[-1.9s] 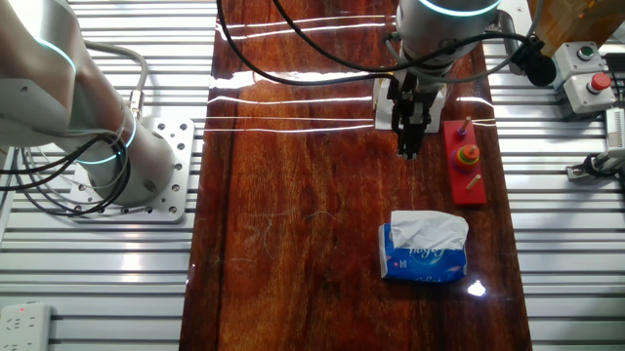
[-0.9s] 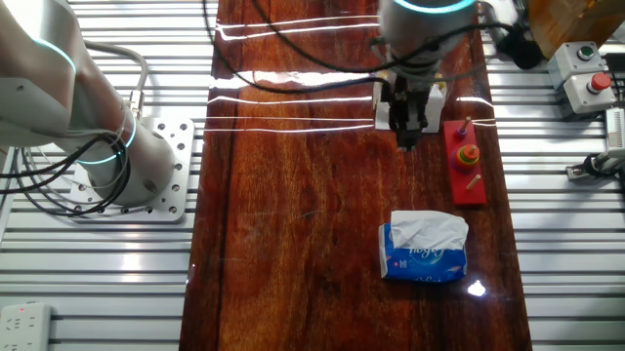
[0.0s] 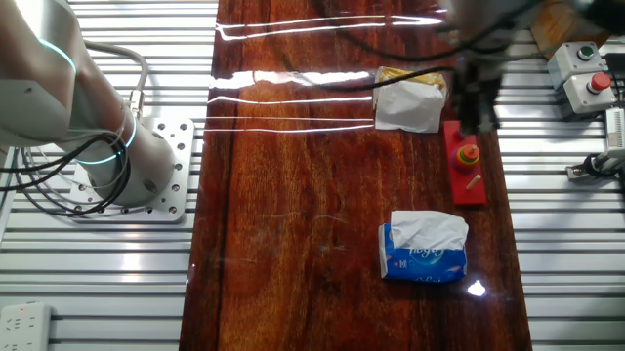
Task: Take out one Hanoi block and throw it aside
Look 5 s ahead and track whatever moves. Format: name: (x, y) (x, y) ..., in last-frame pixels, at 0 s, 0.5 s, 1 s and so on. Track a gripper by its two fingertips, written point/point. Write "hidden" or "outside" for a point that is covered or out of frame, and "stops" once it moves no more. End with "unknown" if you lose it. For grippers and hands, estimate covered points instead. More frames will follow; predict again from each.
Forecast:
gripper: (468, 131)/(468, 131) (505, 118)/(505, 118) (506, 130)/(506, 130) (502, 141)/(502, 141) (497, 139)/(499, 148) (494, 126)/(499, 159) (494, 121)/(499, 168) (482, 127)/(485, 165) (470, 129)/(470, 165) (467, 133)/(468, 170) (478, 128)/(478, 165)

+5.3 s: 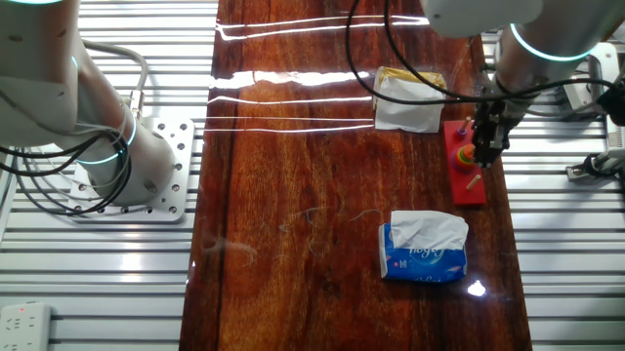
gripper: (475, 134)/(476, 162) (477, 134)/(477, 162) (475, 134)/(477, 162) (475, 134)/(477, 162) (475, 134)/(477, 162) (475, 141)/(477, 156) (476, 148)/(476, 148) (485, 151)/(485, 151) (490, 151)/(490, 151) (489, 150)/(489, 152) (484, 143)/(486, 156)

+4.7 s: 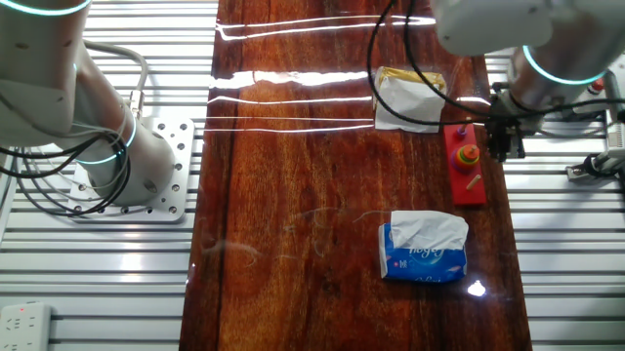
gripper: (489, 148)/(489, 154) (482, 138)/(486, 161) (474, 128)/(480, 173) (474, 135)/(479, 170) (474, 143)/(476, 165) (473, 146)/(475, 164) (473, 149)/(474, 161) (477, 144)/(478, 156) (476, 137)/(477, 149) (446, 143)/(448, 155) (427, 149)/(429, 162)

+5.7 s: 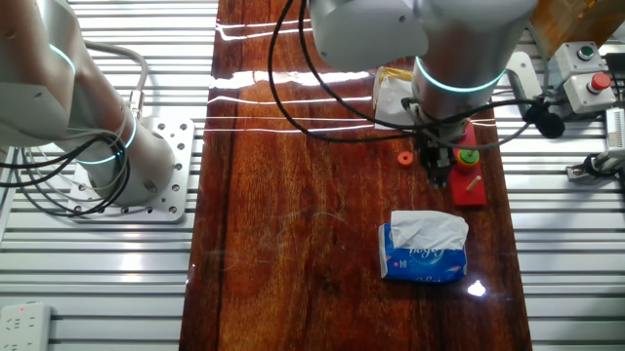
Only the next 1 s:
gripper: (423, 151)/(430, 175) (419, 136)/(435, 183) (419, 143)/(434, 180)

